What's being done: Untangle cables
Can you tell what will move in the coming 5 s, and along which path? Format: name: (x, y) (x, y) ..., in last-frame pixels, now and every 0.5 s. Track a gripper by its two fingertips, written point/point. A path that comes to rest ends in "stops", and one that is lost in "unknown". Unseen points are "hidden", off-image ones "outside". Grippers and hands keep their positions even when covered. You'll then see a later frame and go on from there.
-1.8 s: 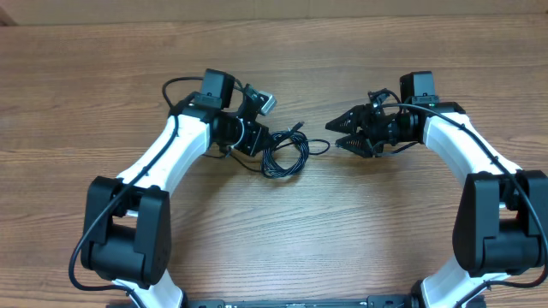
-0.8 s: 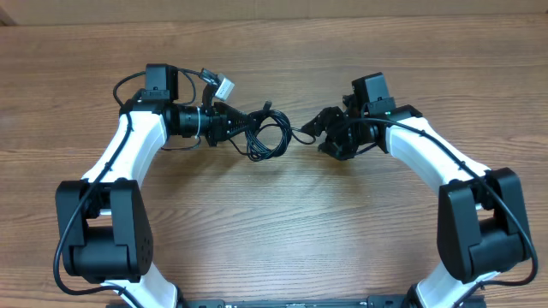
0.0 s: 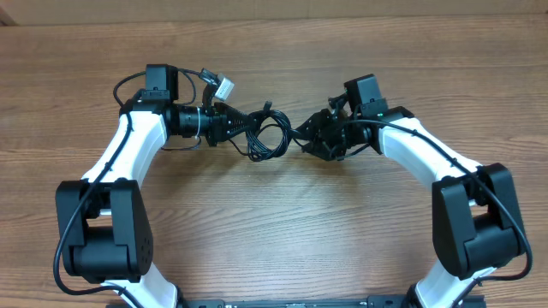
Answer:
robot's right gripper: (293, 136)/(302, 147) (297, 154)/(297, 154) (311, 144)/(311, 144) (286, 160)/(286, 160) (282, 165)/(282, 165) (271, 151)/(271, 151) (262, 127)/(287, 156) (304, 149)/(304, 149) (294, 155)/(294, 155) (284, 154)/(284, 154) (293, 132)/(293, 132)

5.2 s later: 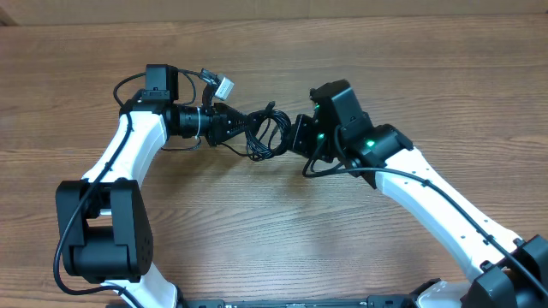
black coiled cable bundle: (267, 134) (267, 134) (266, 134) (267, 134) (267, 134) (265, 134) (262, 132) (260, 134) (285, 145) stops
robot's left gripper: (253, 123)/(254, 123) (253, 123)/(254, 123) (253, 123)/(254, 123) (253, 123)/(254, 123) (253, 123)/(254, 123) (253, 123)/(254, 123) (251, 119)/(251, 119) (242, 119)/(242, 119) (273, 132)/(273, 132) stops
robot's right gripper: (284, 139)/(284, 139) (294, 128)/(295, 129) (282, 137)/(282, 137) (281, 141)/(281, 141) (283, 138)/(283, 138) (278, 135)/(278, 135) (293, 136)/(294, 136) (295, 139)/(310, 142) (305, 115)/(311, 117) (305, 117)/(307, 118) (294, 127)/(294, 127)

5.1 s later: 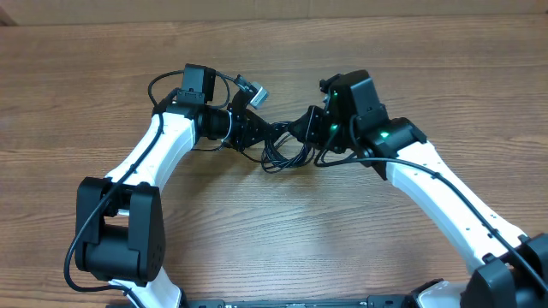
black coiled cable bundle: (284, 147) (283, 148) (282, 148) (281, 149) (279, 147) (278, 141) (265, 136) (261, 136) (264, 141) (271, 145) (271, 145)
robot's left gripper: (274, 132)/(274, 132) (274, 132)/(274, 132) (274, 132)/(274, 132) (275, 132)/(275, 132) (274, 131)/(274, 132) (262, 121)/(263, 121) (247, 122)/(247, 122) (247, 122)/(247, 122) (248, 123)/(249, 123) (246, 123)/(258, 124) (251, 130)/(259, 130)
robot's right gripper: (291, 130)/(291, 130) (277, 149)/(277, 149) (287, 151)/(287, 151) (283, 139)/(283, 139) (280, 145)/(280, 145) (290, 148)/(294, 149) (271, 159)/(285, 163) (297, 165)/(304, 168) (313, 173)/(324, 175) (300, 160)/(325, 168) (298, 161)/(323, 169)

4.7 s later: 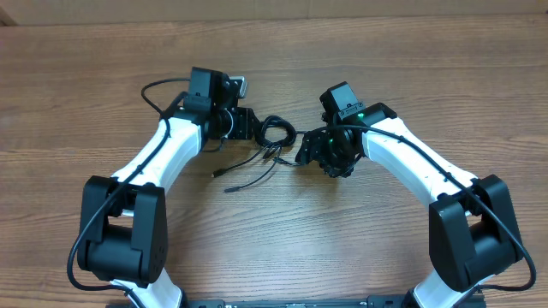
black coiled cable bundle: (271, 145) (271, 145) (271, 150) (268, 151) (271, 157) (274, 162) (276, 161) (276, 161) (276, 163) stops
robot's left gripper: (245, 123)/(258, 123) (252, 132)/(259, 132) (259, 133)/(259, 133) (241, 130)/(253, 127) (254, 139)/(263, 138) (267, 138)/(267, 138) (274, 136)/(274, 136) (276, 137)/(276, 137) (274, 139)/(274, 139) (267, 143)/(274, 145) (268, 153)/(268, 153)
robot's right gripper: (299, 160)/(324, 169) (298, 160)/(323, 169) (296, 162)/(321, 170) (292, 161)/(317, 172) (294, 160)/(319, 171) (297, 154)/(314, 162) (287, 135)/(295, 144) (292, 139)/(297, 145) (291, 150)/(295, 154) stops

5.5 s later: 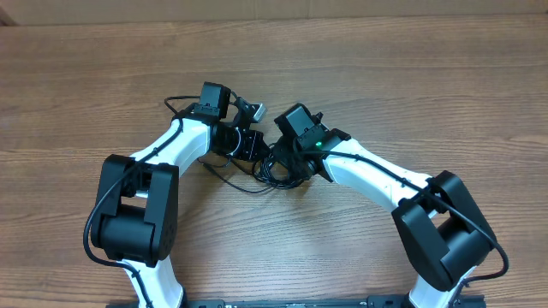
robot's right gripper: (281, 154)/(287, 159) (284, 156)/(287, 159) (290, 162)/(290, 162) (284, 159)/(284, 159) (288, 149)/(288, 149) (329, 158)/(329, 158) (340, 156)/(351, 162) (314, 143)/(323, 148) (289, 150)/(297, 155) (291, 151)/(294, 154) (290, 150)/(293, 152)

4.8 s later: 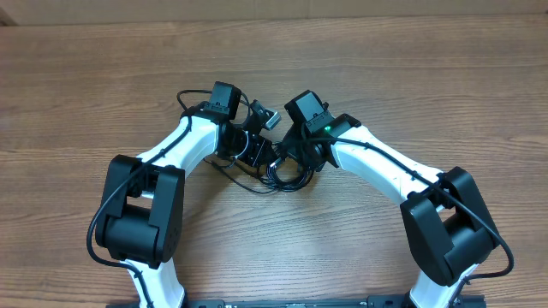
robot's left gripper: (276, 158)/(276, 158) (275, 158)/(275, 158) (275, 158)/(275, 158) (275, 158)/(275, 158) (274, 158)/(274, 158) (274, 158)/(274, 158) (274, 158)/(274, 158) (275, 158)/(275, 158) (285, 162)/(285, 162) (286, 160)/(286, 160) (287, 158)/(287, 158)
robot's right gripper: (292, 151)/(295, 153) (291, 154)/(291, 154) (305, 144)/(305, 144) (310, 146)/(311, 147) (285, 153)/(292, 159) (283, 152)/(289, 157) (282, 155)/(282, 155) (299, 137)/(299, 137) (311, 129)/(313, 132) (316, 121)/(322, 127) (304, 147)/(309, 151)

